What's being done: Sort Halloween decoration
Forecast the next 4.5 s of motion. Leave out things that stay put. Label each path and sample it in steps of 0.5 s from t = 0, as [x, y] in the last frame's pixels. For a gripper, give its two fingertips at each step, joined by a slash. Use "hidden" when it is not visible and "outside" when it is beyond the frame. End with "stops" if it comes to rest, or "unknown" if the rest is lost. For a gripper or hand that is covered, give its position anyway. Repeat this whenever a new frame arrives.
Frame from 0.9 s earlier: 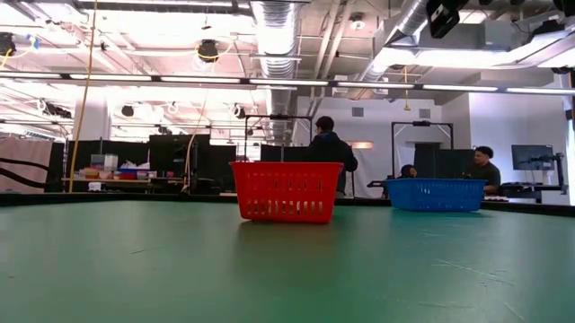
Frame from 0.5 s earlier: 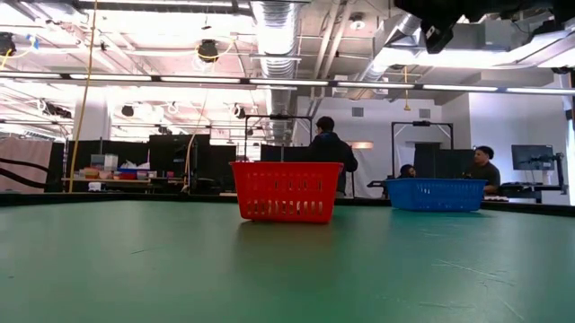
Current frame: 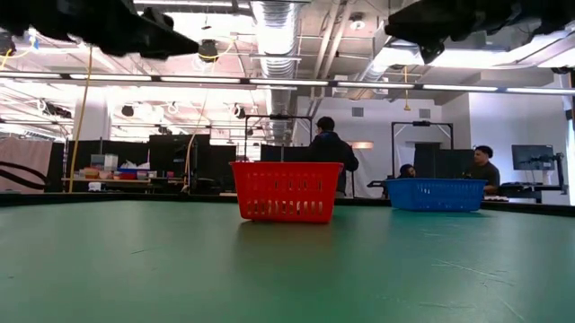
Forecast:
robot's left gripper: [196, 44]/[186, 42] [174, 72]/[170, 70] [155, 96]/[151, 93] stops
robot's right gripper: [389, 21]/[385, 30] [396, 83]/[395, 90] [417, 75]/[414, 84] [416, 113]/[416, 119] [436, 168]/[436, 170] [443, 180]/[443, 181] stops

